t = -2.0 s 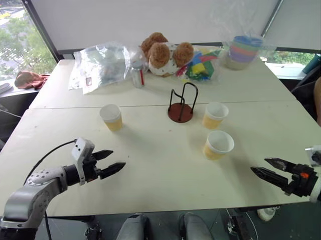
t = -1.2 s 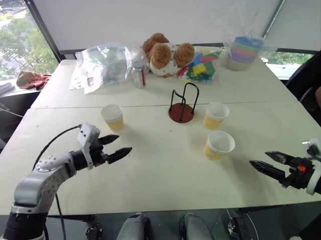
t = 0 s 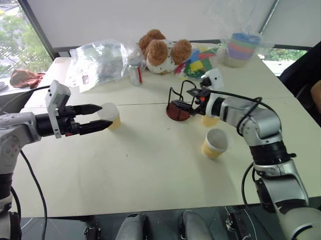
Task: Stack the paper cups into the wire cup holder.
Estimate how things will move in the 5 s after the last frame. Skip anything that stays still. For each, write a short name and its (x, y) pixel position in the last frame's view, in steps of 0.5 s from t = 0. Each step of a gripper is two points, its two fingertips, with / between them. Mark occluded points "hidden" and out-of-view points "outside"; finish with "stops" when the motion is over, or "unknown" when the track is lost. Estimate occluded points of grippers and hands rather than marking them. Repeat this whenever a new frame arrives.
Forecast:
wire cup holder with brown base: (181, 104) (173, 104) (162, 103) (155, 119) (158, 124) (160, 130) stops
yellow paper cup: (218, 145) (218, 145) (218, 145) (218, 145) (218, 145) (218, 145) (218, 145) (212, 136) (186, 93) (167, 104) (164, 115)
left gripper: (102, 107)/(113, 122) (102, 106)/(113, 121) (99, 105)/(111, 119) (105, 110)/(115, 125) (114, 114)/(121, 132) (123, 119)/(127, 140) (129, 126)/(132, 146) (128, 129)/(132, 148) (123, 127)/(129, 145) (123, 129)/(129, 146) (124, 130)/(131, 147)
right gripper: (186, 91)/(171, 101) (170, 94)/(163, 100) (153, 95)/(155, 98) (165, 104)/(163, 111) (191, 101)/(184, 113) (217, 98)/(205, 116) (220, 132)/(216, 152) (211, 137)/(211, 146) (190, 95)/(187, 103) (172, 105)/(169, 113) (168, 107)/(170, 118)

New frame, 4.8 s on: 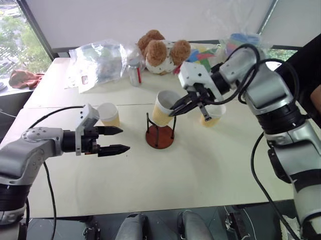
yellow paper cup: (167, 108) (161, 125) stops
yellow paper cup: (214, 115) (214, 115) (214, 115) (211, 109) (207, 98) (173, 96) (163, 106) (160, 120) (160, 123) stops
left gripper: (123, 130)/(130, 148) (124, 130)/(132, 146) (127, 121)/(132, 140) (126, 119)/(131, 140) (122, 122)/(127, 142) (121, 123)/(126, 142) (121, 123)/(127, 142) (116, 108)/(125, 127) (102, 97)/(107, 119) (108, 104)/(110, 125) (109, 116)/(112, 121)
right gripper: (170, 109)/(169, 116) (164, 104)/(171, 122) (199, 101)/(200, 117) (211, 100)/(209, 111) (207, 100)/(205, 104) (176, 97)/(174, 104) (165, 107)/(164, 113) (164, 88)/(169, 107) (184, 88)/(182, 107) (198, 91)/(189, 106) (207, 91)/(196, 104)

